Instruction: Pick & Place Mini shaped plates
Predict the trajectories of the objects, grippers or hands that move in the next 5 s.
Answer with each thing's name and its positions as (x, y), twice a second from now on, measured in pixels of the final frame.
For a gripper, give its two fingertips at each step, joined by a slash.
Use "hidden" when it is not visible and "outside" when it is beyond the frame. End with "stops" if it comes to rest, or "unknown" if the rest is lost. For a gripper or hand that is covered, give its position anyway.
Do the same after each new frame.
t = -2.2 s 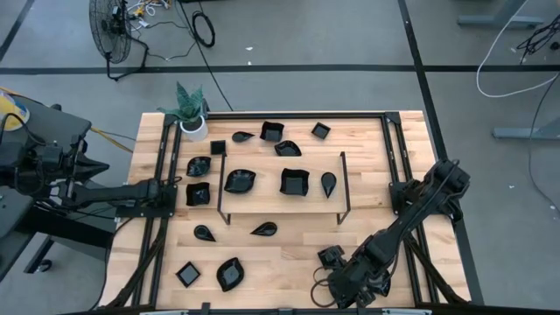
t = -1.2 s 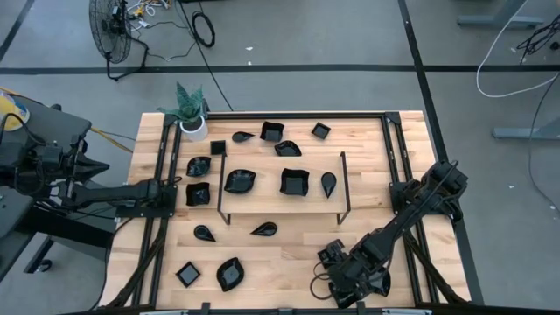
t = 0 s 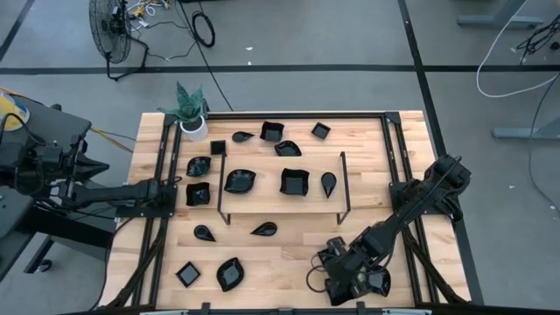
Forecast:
black wavy square bowl: (339, 291) (312, 258) (307, 220) (302, 182) (299, 172) (296, 176) (295, 178) stops
robot's right gripper: (337, 278)/(337, 278) (316, 245)/(316, 245) (306, 196)/(306, 196) (307, 172)/(307, 172) (306, 161)/(306, 161) (299, 165)/(299, 165) (300, 169)/(300, 169) (298, 169)/(298, 168) (298, 171)/(298, 166) (296, 184)/(295, 180) (292, 184)/(292, 183)

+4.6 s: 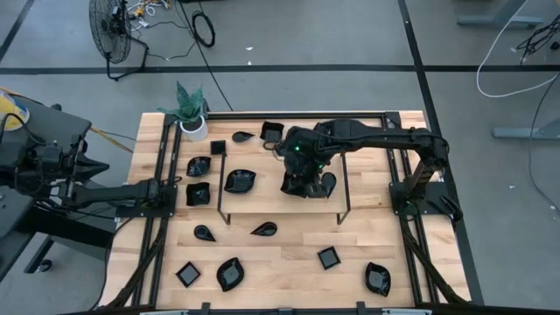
robot's right gripper: (296, 185)/(294, 181) (292, 184)/(292, 184) (295, 185)/(295, 185) (301, 186)/(301, 186) (305, 185)/(305, 185) (307, 181)/(307, 181) (307, 180)/(307, 180) (308, 181)/(308, 181) (310, 181)/(310, 181) (304, 176)/(304, 176) (304, 188)/(304, 188)

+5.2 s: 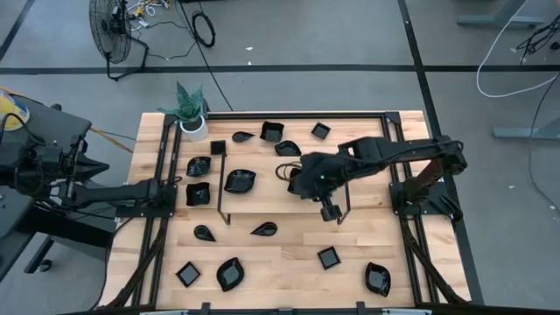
small black square plate: (329, 257) (329, 257) (329, 257) (329, 257) (329, 257) (329, 257) (329, 257) (329, 258) (326, 259) (316, 262) (306, 266)
robot's right gripper: (302, 199)/(302, 199) (325, 226)/(325, 226) (337, 236)/(336, 236) (342, 252)/(343, 251) (339, 262)/(344, 255) (333, 263)/(340, 255) (331, 261)/(339, 253) (332, 261)/(336, 257) (334, 260)/(335, 259) (332, 262)/(332, 262) (316, 266)/(316, 265)

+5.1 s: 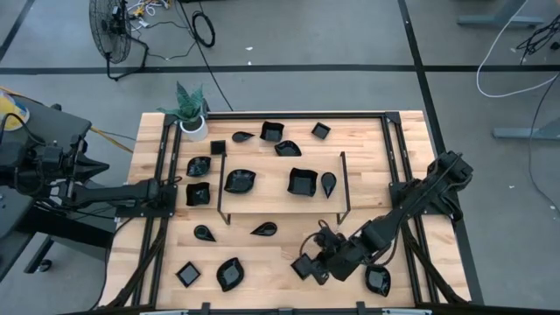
small black square plate: (304, 267) (272, 237) (267, 214) (267, 203) stops
robot's right gripper: (309, 264)/(309, 264) (279, 237)/(279, 237) (274, 215)/(274, 215) (272, 203)/(273, 203) (276, 203)/(276, 204) (276, 203)/(277, 204) (274, 203)/(279, 205) (275, 203)/(280, 205) (264, 184)/(268, 182) (264, 194)/(264, 193) (273, 188)/(273, 188)

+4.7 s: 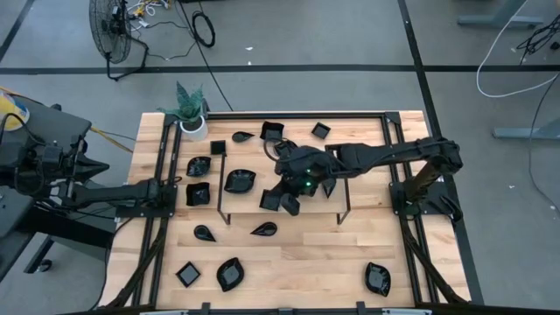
small black square plate: (270, 200) (270, 200) (270, 200) (270, 200) (270, 200) (271, 200) (272, 198) (272, 196) (272, 192) (272, 188) (272, 187)
robot's right gripper: (268, 194)/(268, 194) (275, 183)/(275, 183) (275, 195)/(275, 195) (272, 200)/(272, 200) (272, 201)/(272, 201) (273, 197)/(273, 197) (272, 198)/(272, 198) (272, 193)/(272, 193) (270, 186)/(270, 186) (269, 180)/(269, 180) (267, 195)/(267, 195)

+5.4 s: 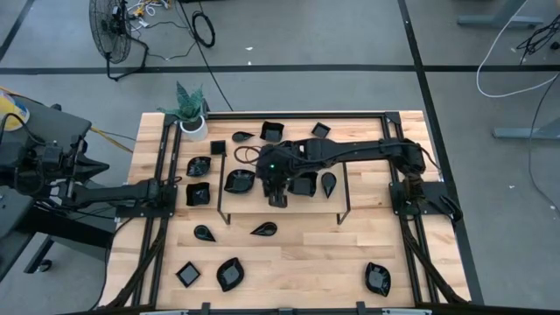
robot's right gripper: (263, 187)/(263, 187) (263, 183)/(263, 183) (263, 183)/(263, 183) (263, 182)/(263, 182) (263, 179)/(263, 179) (263, 178)/(263, 178) (263, 183)/(263, 183) (264, 179)/(264, 179) (269, 185)/(269, 185) (272, 189)/(272, 189) (274, 188)/(274, 188)

